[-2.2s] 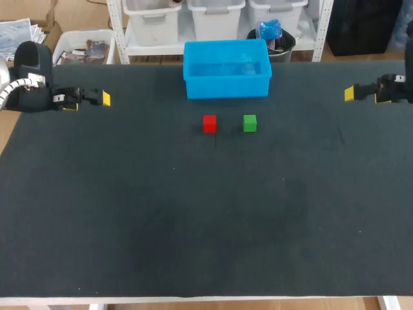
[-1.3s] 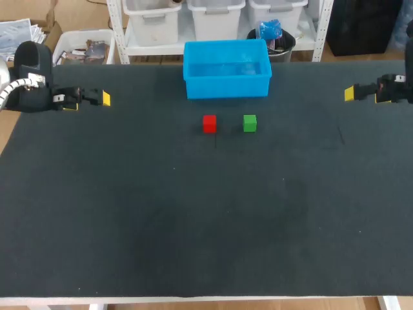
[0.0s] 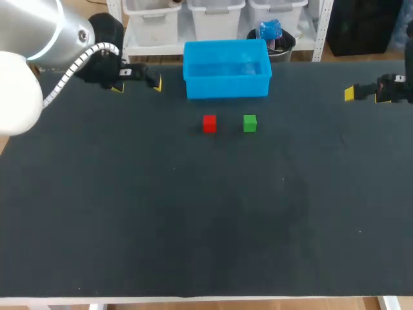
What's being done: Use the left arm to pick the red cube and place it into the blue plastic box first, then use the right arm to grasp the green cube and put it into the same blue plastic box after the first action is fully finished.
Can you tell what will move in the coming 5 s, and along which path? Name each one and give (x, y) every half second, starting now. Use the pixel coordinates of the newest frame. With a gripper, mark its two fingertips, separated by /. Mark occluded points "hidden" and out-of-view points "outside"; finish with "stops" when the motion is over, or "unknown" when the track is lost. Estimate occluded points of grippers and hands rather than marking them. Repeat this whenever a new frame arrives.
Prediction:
robot's left gripper: (121, 88)/(156, 88) (124, 92)/(160, 92) (162, 90)/(201, 90) (172, 88)/(211, 88) (178, 97)/(215, 97) (186, 113)/(222, 112) (184, 123)/(220, 121) (179, 123)/(211, 121) (192, 123)/(200, 122) (182, 119)/(214, 117) (182, 121)/(217, 119)

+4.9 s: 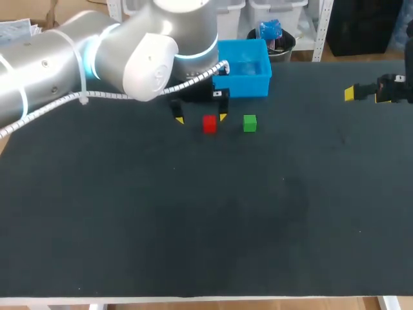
red cube: (209, 124) (209, 124) (209, 124) (208, 122) (206, 118) (206, 91) (194, 77) (194, 70) (194, 64) (200, 53) (207, 46)
robot's left gripper: (182, 121)/(217, 118) (185, 128)/(219, 125) (184, 128)/(219, 127) (193, 130)/(213, 129) (199, 124)/(211, 124) (199, 96)/(211, 96) (188, 83)/(200, 84) (186, 86)/(197, 88) (188, 71)/(199, 72) (195, 53)/(206, 55) (203, 52)/(213, 53)

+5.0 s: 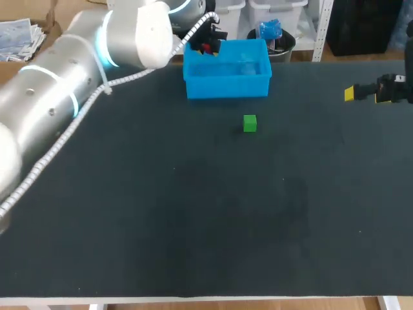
red cube: (207, 46) (211, 60) (213, 79) stops
robot's left gripper: (203, 52)/(213, 53) (208, 66)/(219, 67) (201, 63)/(227, 66) (199, 42)/(230, 48) (184, 41)/(215, 48) (161, 63)/(195, 70) (144, 95)/(178, 103) (137, 108)/(169, 118) (133, 114)/(162, 126) stops
robot's right gripper: (349, 96)/(377, 98) (349, 96)/(377, 98) (349, 96)/(377, 98) (349, 96)/(377, 98) (349, 96)/(377, 98) (349, 96)/(377, 98) (349, 96)/(377, 98) (349, 96)/(377, 98) (349, 96)/(377, 98) (349, 96)/(377, 98) (311, 88)/(343, 87)

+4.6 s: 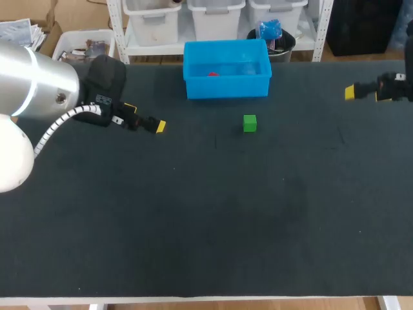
green cube: (250, 123) (250, 123) (250, 123) (250, 123) (250, 123) (250, 123) (250, 123) (250, 123) (252, 120) (254, 117) (258, 109)
robot's right gripper: (349, 94)/(378, 96) (302, 89)/(335, 88) (294, 87)/(329, 84) (289, 91)/(327, 88) (267, 88)/(305, 84) (256, 102)/(293, 99) (246, 112)/(281, 109) (242, 117)/(276, 113) (241, 125)/(274, 120) (250, 128)/(262, 126) (255, 109)/(267, 107)

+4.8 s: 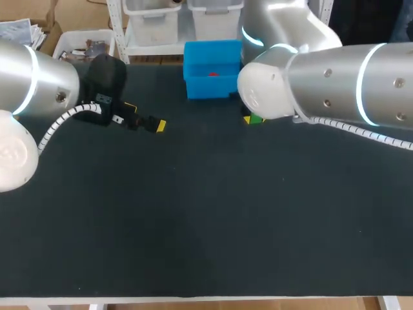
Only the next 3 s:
green cube: (256, 116) (260, 99) (265, 81) (269, 67) (270, 61) (263, 52) (253, 52)
robot's right gripper: (252, 121)/(263, 119) (258, 86)/(270, 85) (260, 67)/(273, 68) (263, 71)/(275, 72) (264, 66)/(275, 66) (258, 55)/(269, 55) (245, 55)/(255, 56)

